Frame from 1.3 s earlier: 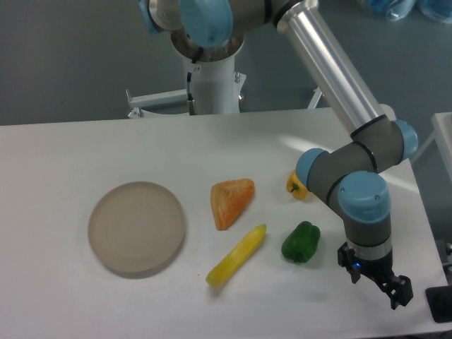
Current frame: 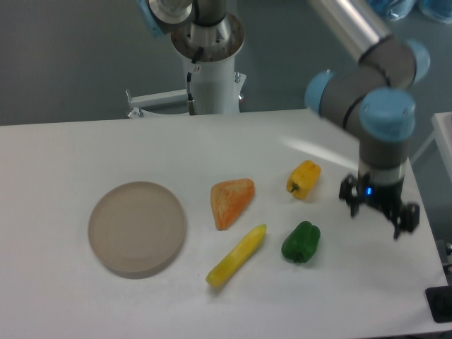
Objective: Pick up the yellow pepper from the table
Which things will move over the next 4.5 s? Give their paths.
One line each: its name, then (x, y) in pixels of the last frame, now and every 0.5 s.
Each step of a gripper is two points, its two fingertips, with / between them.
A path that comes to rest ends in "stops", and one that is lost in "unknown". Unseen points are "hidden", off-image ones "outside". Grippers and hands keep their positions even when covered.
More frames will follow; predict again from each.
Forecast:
yellow pepper: (304, 179) (304, 179) (304, 179) (304, 179) (304, 179) (305, 180) (307, 180) (316, 185) (330, 196) (335, 202)
gripper: (397, 236)/(357, 216) (365, 176)/(330, 157) (352, 165)/(319, 148) (335, 172)/(303, 155) (324, 177)/(294, 160) (317, 179)/(287, 162) (312, 178)/(300, 171) (327, 183)/(315, 176) (345, 196)/(331, 189) (349, 204)/(334, 196)

